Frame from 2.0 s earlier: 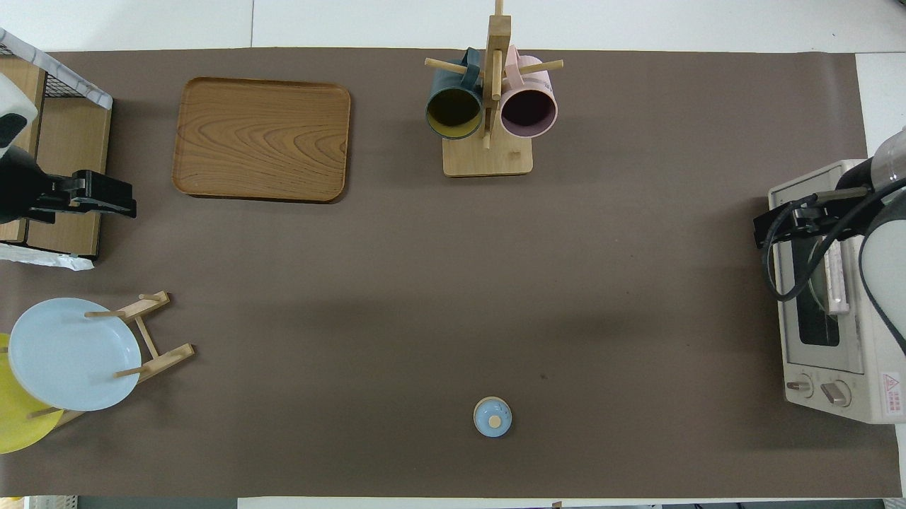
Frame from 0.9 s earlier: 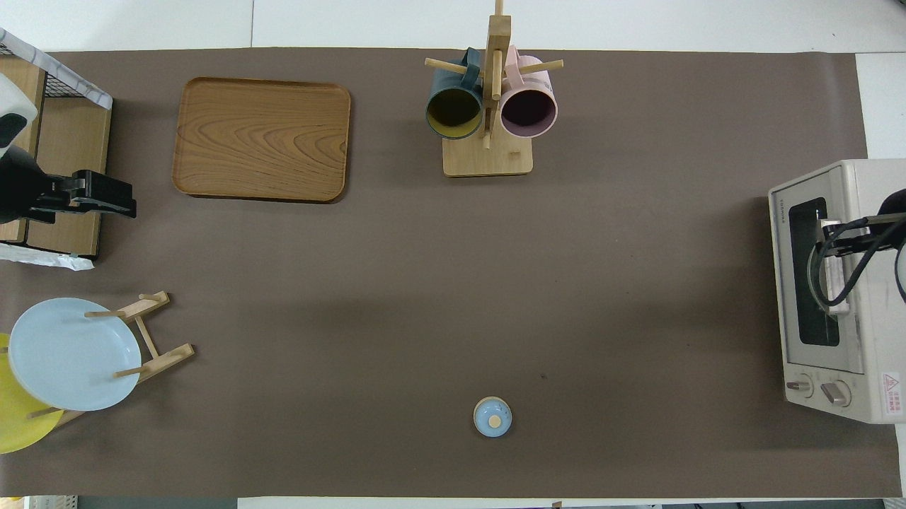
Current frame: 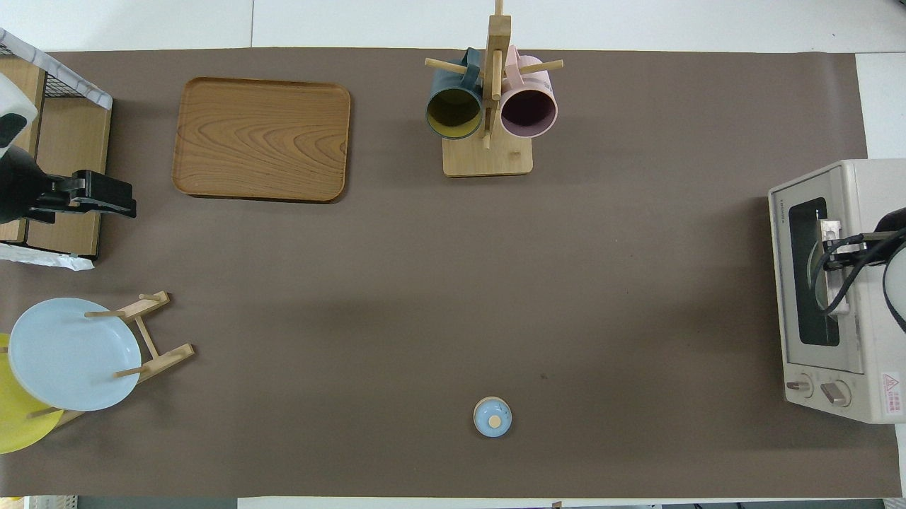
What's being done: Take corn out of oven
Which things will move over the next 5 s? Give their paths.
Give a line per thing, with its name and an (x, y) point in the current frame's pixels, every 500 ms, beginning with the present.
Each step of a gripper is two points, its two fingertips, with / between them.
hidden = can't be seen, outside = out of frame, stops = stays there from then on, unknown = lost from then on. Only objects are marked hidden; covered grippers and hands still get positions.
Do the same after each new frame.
toaster oven door: (817, 266) (797, 269) (766, 272) (749, 275) (737, 277) stops
robot's right gripper: (830, 261)/(830, 261) (815, 261)/(814, 261) (732, 261)/(731, 261) (701, 250)/(700, 250) (683, 253)/(683, 253) (653, 247)/(653, 247) (735, 260)/(715, 258) (769, 272)/(738, 270) (758, 279)/(740, 279) (734, 272)/(731, 272) (617, 252)/(615, 252)

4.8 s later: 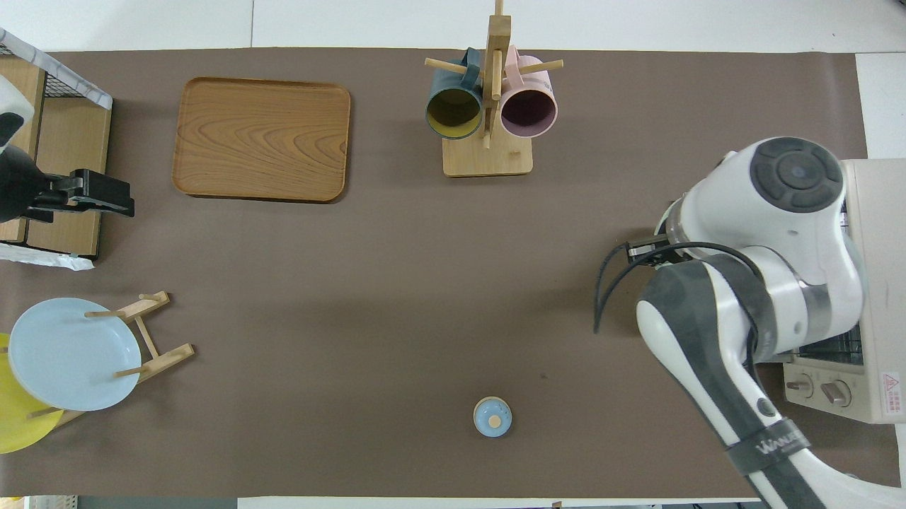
toaster oven door: (735, 277) (735, 277) (735, 277) (735, 277) (735, 277) (735, 277) (735, 277) (737, 277) (785, 270) (817, 266) (817, 266)
yellow corn cob: hidden (587, 264) (525, 297) (521, 291) (518, 291) (521, 291) (521, 291) (518, 291) (452, 260) (333, 204) (245, 142)
robot's left gripper: (124, 206)/(47, 212) (124, 204)/(47, 211) (128, 206)/(51, 212) (146, 210)/(73, 215) (311, 240)/(246, 244) (486, 279)/(430, 286) (531, 260)/(480, 266) (535, 281)/(492, 284) (505, 261)/(479, 264) (348, 187)/(319, 189) (244, 122)/(217, 125)
robot's right gripper: (658, 258)/(657, 258) (506, 269)/(505, 269) (454, 276)/(450, 275) (498, 244)/(492, 243) (604, 245)/(603, 244) (667, 255)/(666, 255) (679, 263)/(678, 263) (700, 260)/(699, 260) (788, 254)/(788, 254) (835, 260)/(834, 260) (807, 243)/(790, 245)

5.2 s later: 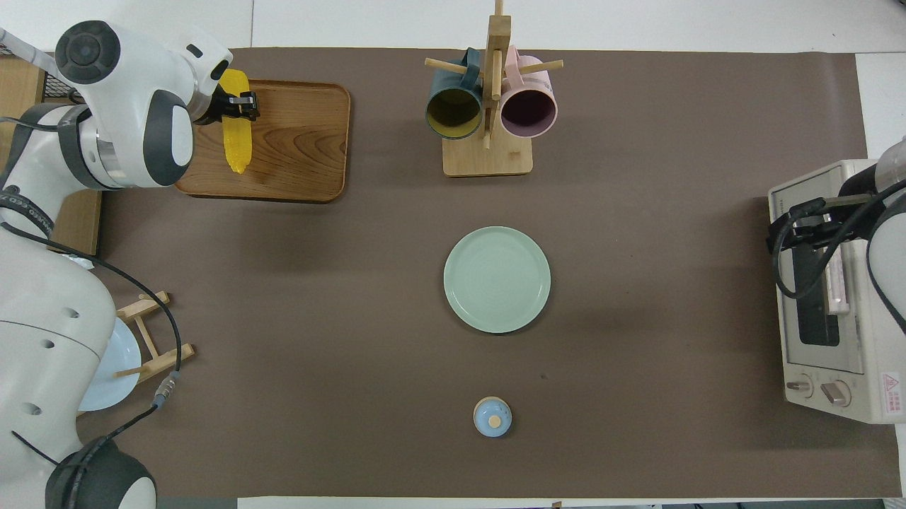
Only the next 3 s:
yellow corn cob: (236, 122) (248, 129) stops
robot's left gripper: (247, 112)/(222, 115) (257, 119)/(221, 121) (235, 111)/(182, 114) (168, 125)/(103, 132) (66, 204)/outside (103, 241)/(27, 251) (113, 217)/(36, 222)
robot's right gripper: (813, 240)/(773, 245) (808, 235)/(738, 243) (818, 235)/(747, 241) stops

